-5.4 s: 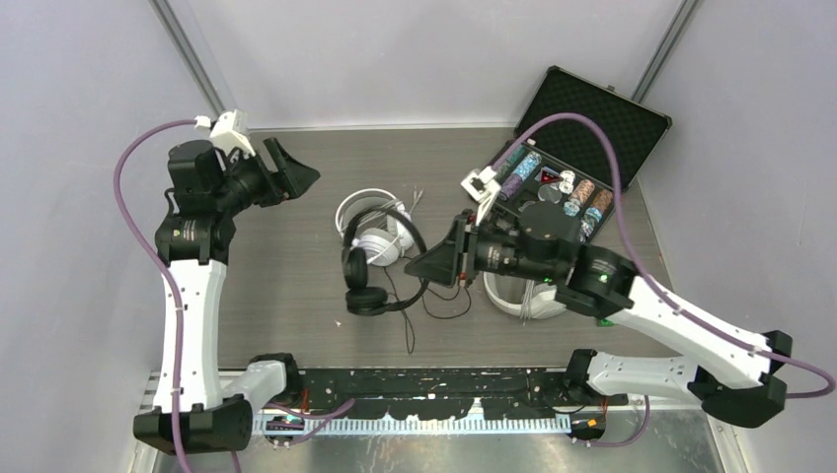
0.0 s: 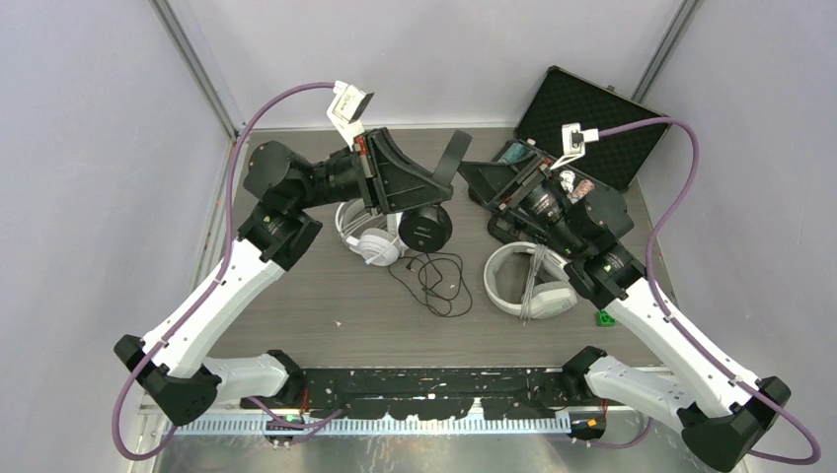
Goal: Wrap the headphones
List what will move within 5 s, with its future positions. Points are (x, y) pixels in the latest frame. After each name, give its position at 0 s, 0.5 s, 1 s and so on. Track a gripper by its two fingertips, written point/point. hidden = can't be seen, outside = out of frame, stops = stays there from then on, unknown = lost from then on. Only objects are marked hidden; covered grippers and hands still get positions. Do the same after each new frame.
black headphones: (433, 199) (431, 200) (430, 202) (428, 204) (426, 206) (425, 208) (423, 210) (421, 211) (420, 213) stops
robot's left gripper: (452, 188)/(451, 189) (453, 184)/(452, 186) (427, 204)/(427, 219) (372, 201)/(396, 219) (394, 196)/(415, 215) (404, 206)/(405, 207) (396, 205)/(398, 207) (388, 201)/(389, 202) (391, 208)/(392, 210) (390, 208)/(392, 209) (373, 192)/(374, 193)
robot's right gripper: (458, 164)/(471, 163) (445, 160)/(450, 161) (459, 175)/(460, 175) (474, 208)/(477, 208) (461, 231)/(463, 230) (453, 223)/(456, 223) (447, 214)/(450, 213) (437, 217)/(440, 216) (433, 228)/(436, 227) (425, 227)/(441, 223) (428, 216)/(454, 210)

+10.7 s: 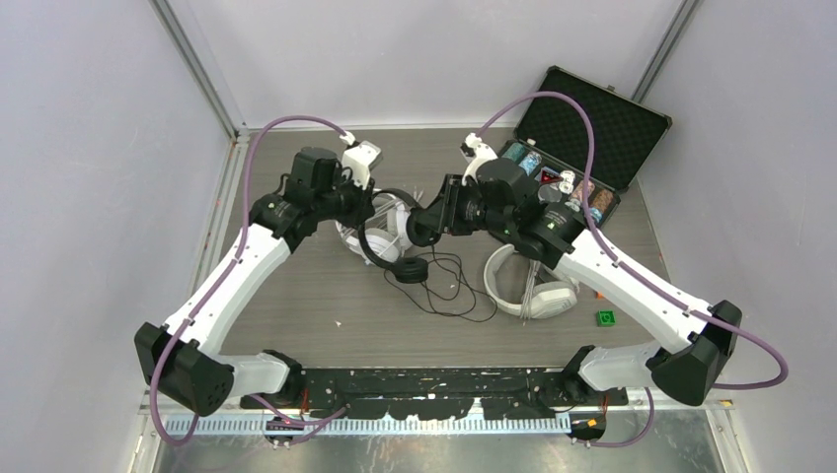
black headphones: (398, 238) (387, 221) (376, 204) (371, 181) (378, 170) (380, 200) (390, 220) (393, 247) (386, 282) (399, 257) (415, 238)
black headphone cable: (442, 286) (436, 279) (430, 272) (432, 264) (435, 259) (439, 267) (441, 273) stops
robot's left gripper: (371, 209)/(374, 211) (363, 208)/(364, 208) (341, 190)/(342, 190) (333, 168)/(334, 168) (346, 160)/(347, 160) (363, 184)/(364, 184) (384, 199)/(384, 199) (396, 229)/(396, 230) (379, 262)/(379, 263) (390, 229)/(390, 230) (401, 208)/(402, 208)
robot's right gripper: (421, 218)/(431, 218) (416, 211)/(428, 203) (429, 229)/(453, 201) (430, 254)/(450, 228) (425, 250)/(434, 240) (421, 222)/(421, 221) (405, 223)/(405, 223) (403, 215)/(404, 215) (425, 207)/(425, 207) (418, 216)/(418, 215) (396, 222)/(396, 222)

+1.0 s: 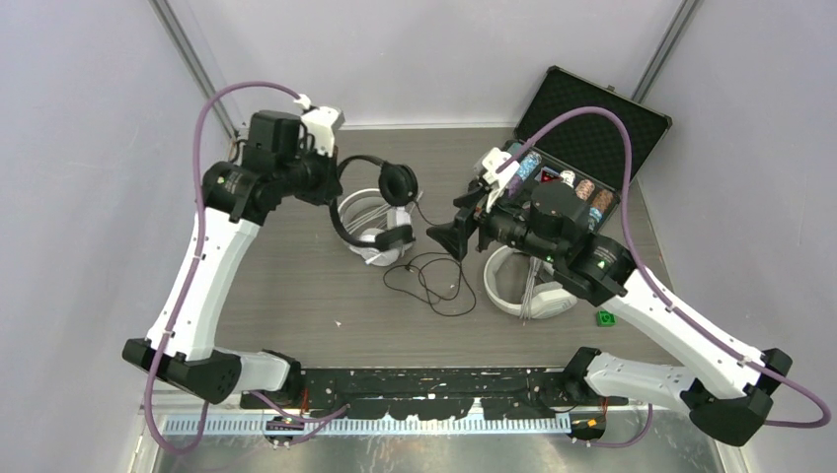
black headphones: (375, 204) (371, 181) (378, 170) (380, 201) (390, 220) (393, 248) (386, 281) (399, 256) (415, 238) (423, 262) (412, 271)
robot's left gripper: (341, 190)/(342, 190) (333, 168)/(334, 168) (346, 160)/(347, 160) (363, 184)/(364, 184) (384, 199)/(384, 199) (396, 230)/(396, 230) (379, 262)/(379, 263) (390, 229)/(390, 229) (401, 208)/(402, 208) (424, 242)/(425, 242) (403, 264)/(403, 265)
robot's right gripper: (429, 229)/(453, 201) (430, 254)/(450, 228) (425, 250)/(434, 240) (421, 222)/(421, 221) (405, 223)/(405, 223) (403, 215)/(404, 215) (425, 207)/(425, 207) (418, 216)/(418, 216) (396, 222)/(396, 222) (395, 205)/(395, 205) (424, 196)/(425, 196)

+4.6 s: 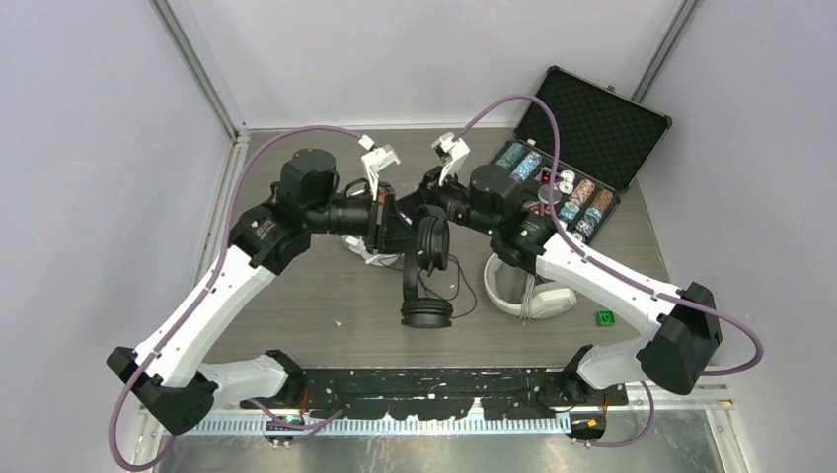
black headphones: (425, 268) (408, 272) (392, 273) (389, 255) (387, 240) (375, 216) (363, 192) (360, 202) (358, 220) (358, 230) (361, 237)
black headphone cable: (445, 274) (445, 270) (444, 267) (443, 270) (442, 274) (441, 267) (441, 260) (438, 269) (434, 284) (433, 292) (433, 299)
robot's left gripper: (427, 246)/(427, 246) (394, 263)/(395, 264) (362, 249)/(363, 250) (351, 231)/(352, 232) (348, 217)/(349, 218) (350, 201)/(351, 201) (314, 180)/(315, 180) (317, 200)/(318, 200) (318, 215)/(319, 215) (325, 219)/(326, 219) (325, 229)/(326, 229)
robot's right gripper: (396, 203)/(397, 202) (428, 197)/(429, 197) (431, 215)/(431, 215) (418, 227)/(418, 227) (402, 226)/(403, 226) (397, 222)/(398, 221) (441, 219)/(445, 217) (470, 214)/(497, 209) (412, 212)/(442, 200) (381, 213)/(410, 197) (388, 217)/(394, 206)

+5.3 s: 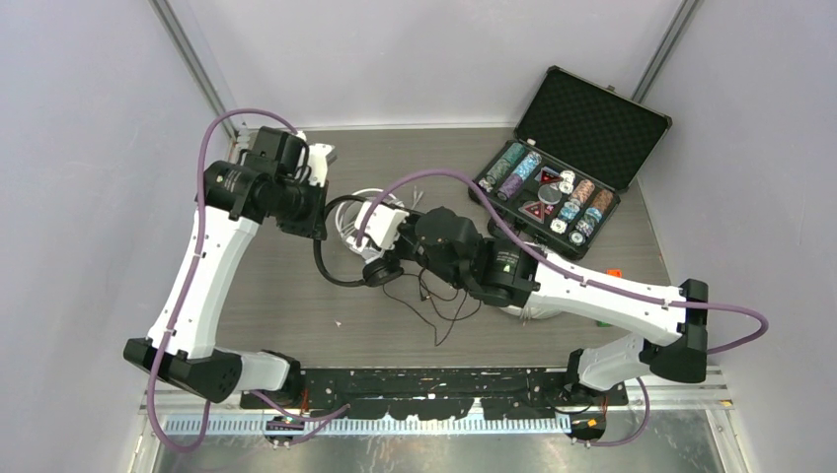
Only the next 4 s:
black headphones: (362, 240) (370, 233) (378, 210) (386, 180) (388, 178) (392, 191) (396, 205) (401, 251) (406, 309)
black headphone cable: (433, 302) (420, 292) (417, 273) (421, 259) (430, 265) (438, 273) (445, 280) stops
robot's left gripper: (325, 235)/(326, 235) (336, 231)/(337, 231) (343, 199)/(344, 199) (355, 180)/(356, 180) (362, 178)/(362, 178) (363, 177)/(364, 177) (372, 185)/(373, 185) (397, 231)/(397, 231) (398, 281)/(398, 281)
robot's right gripper: (387, 224)/(392, 212) (408, 263)/(429, 223) (414, 298)/(434, 263) (389, 290)/(410, 255) (390, 258)/(412, 231) (383, 249)/(389, 239) (392, 227)/(392, 227) (385, 206)/(385, 206) (404, 195)/(404, 195)

